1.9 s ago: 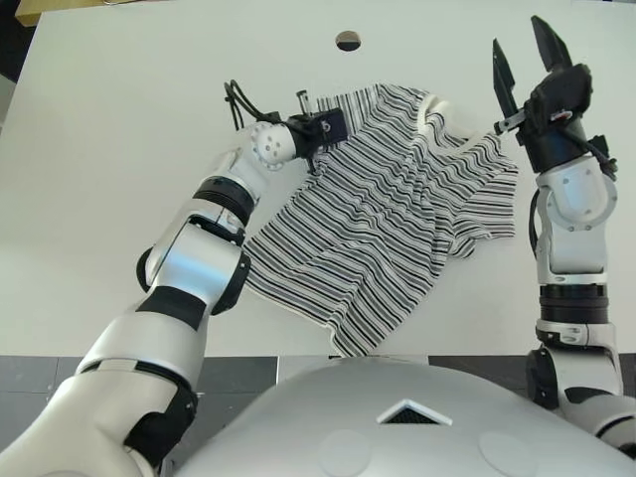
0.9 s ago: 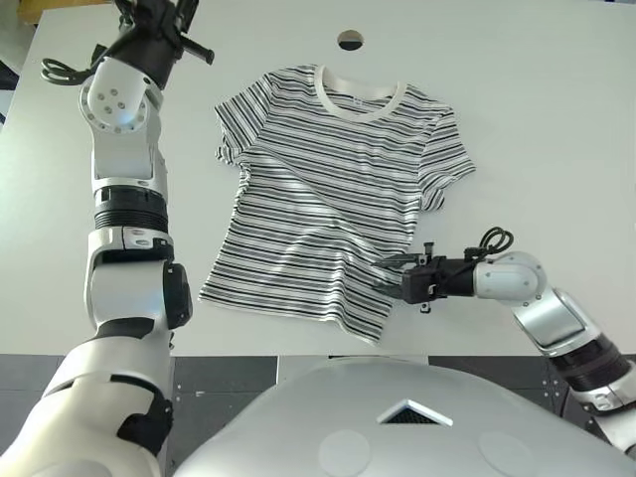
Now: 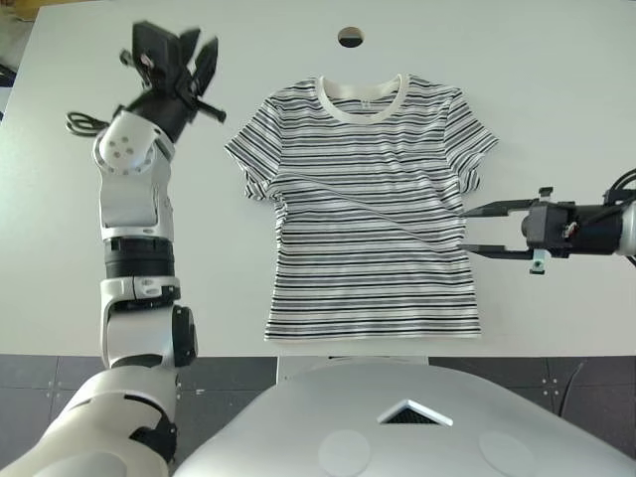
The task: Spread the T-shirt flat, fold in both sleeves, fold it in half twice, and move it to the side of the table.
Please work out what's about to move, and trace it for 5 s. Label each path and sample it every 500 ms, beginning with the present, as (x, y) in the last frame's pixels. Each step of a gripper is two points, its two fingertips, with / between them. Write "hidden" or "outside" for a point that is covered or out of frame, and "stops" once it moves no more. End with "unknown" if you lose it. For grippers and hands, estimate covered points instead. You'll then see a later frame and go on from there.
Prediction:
left gripper: (198, 28)/(217, 37) (254, 170)/(252, 181) (251, 160)/(249, 168) (241, 145)/(240, 151) (253, 118)/(252, 124) (293, 117)/(291, 123) (302, 106)/(308, 111) (293, 78)/(312, 82) (287, 68)/(311, 71) stops
right gripper: (457, 246)/(459, 215) (445, 230)/(448, 199) (446, 230)/(449, 199) (446, 229)/(449, 199) (446, 226)/(450, 197) (444, 222)/(450, 193) (455, 195)/(459, 172) (473, 152)/(472, 139) (479, 139)/(479, 129) (476, 144)/(479, 135) (473, 148)/(476, 142)

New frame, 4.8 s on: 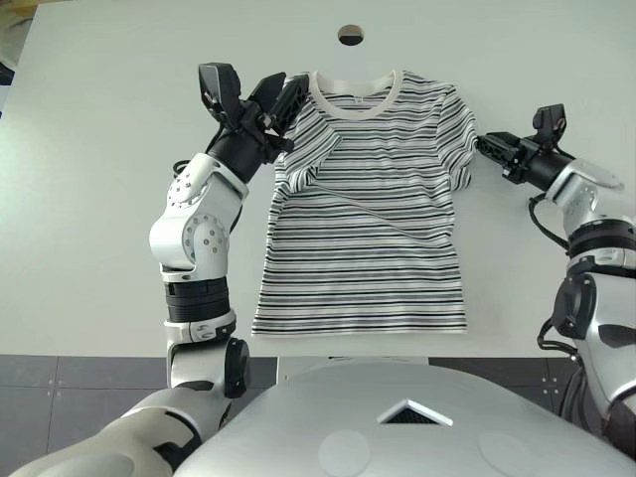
black and white striped T-shirt: (365, 207) (365, 207) (365, 207) (364, 207) (360, 211) (358, 213) (358, 214) (358, 214) (359, 214) (360, 214) (362, 227)
left gripper: (285, 73)/(308, 75) (285, 73)/(308, 75) (284, 74)/(308, 76) (285, 74)/(308, 75) (284, 74)/(308, 75) (280, 73)/(303, 73) (269, 73)/(294, 79) (264, 152)/(280, 169) (276, 241)/(277, 262) (285, 303)/(279, 319) (293, 337)/(288, 342)
right gripper: (474, 144)/(478, 137) (471, 155)/(474, 150) (465, 148)/(466, 142) (459, 146)/(461, 142) (415, 144)/(417, 139) (385, 146)/(388, 141) (421, 116)/(428, 105) (458, 172)/(465, 156) (455, 267)/(454, 248) (451, 323)/(447, 310) (455, 328)/(452, 322)

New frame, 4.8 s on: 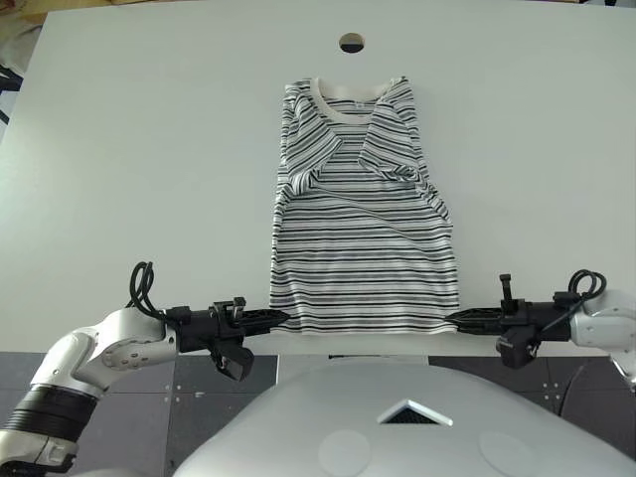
black and white striped T-shirt: (361, 215) (365, 245) (363, 198) (360, 173) (359, 169) (357, 171) (355, 175) (353, 178) (352, 180) stops
left gripper: (290, 316)/(285, 320) (296, 368)/(293, 375) (277, 197)/(275, 204) (254, 118)/(260, 129) (289, 146)/(296, 165) (305, 178)/(310, 203) (282, 194)/(287, 221) (260, 209)/(264, 240) (282, 220)/(280, 253) (310, 223)/(303, 247) (316, 231)/(309, 241)
right gripper: (448, 322)/(444, 318) (465, 336)/(464, 328) (442, 178)/(444, 170) (429, 102)/(436, 87) (408, 108)/(413, 89) (409, 144)/(411, 122) (432, 188)/(434, 160) (455, 231)/(457, 198) (436, 236)/(436, 203) (408, 226)/(402, 204) (401, 228)/(394, 220)

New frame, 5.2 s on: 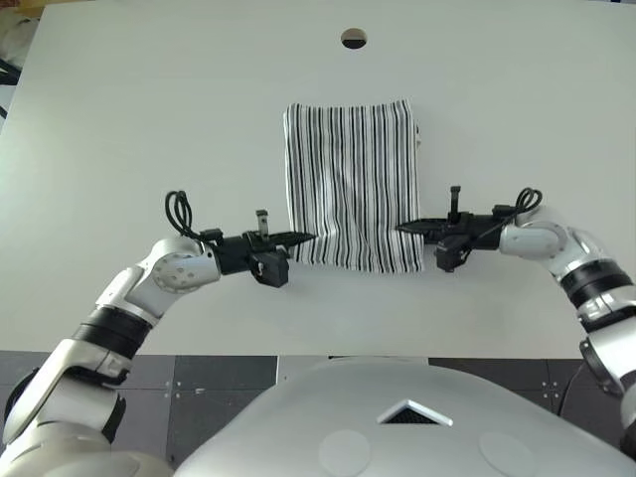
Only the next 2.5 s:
black and white striped T-shirt: (354, 187) (348, 217) (342, 230) (334, 218) (329, 211) (500, 195)
left gripper: (317, 236)/(311, 241) (293, 246)/(291, 261) (270, 232)/(272, 250) (248, 182)/(256, 193) (231, 153)/(241, 159) (226, 137)/(238, 142)
right gripper: (400, 231)/(395, 228) (411, 236)/(407, 226) (410, 218)/(410, 205) (393, 167)/(400, 152) (346, 190)/(349, 174) (486, 209)/(487, 192)

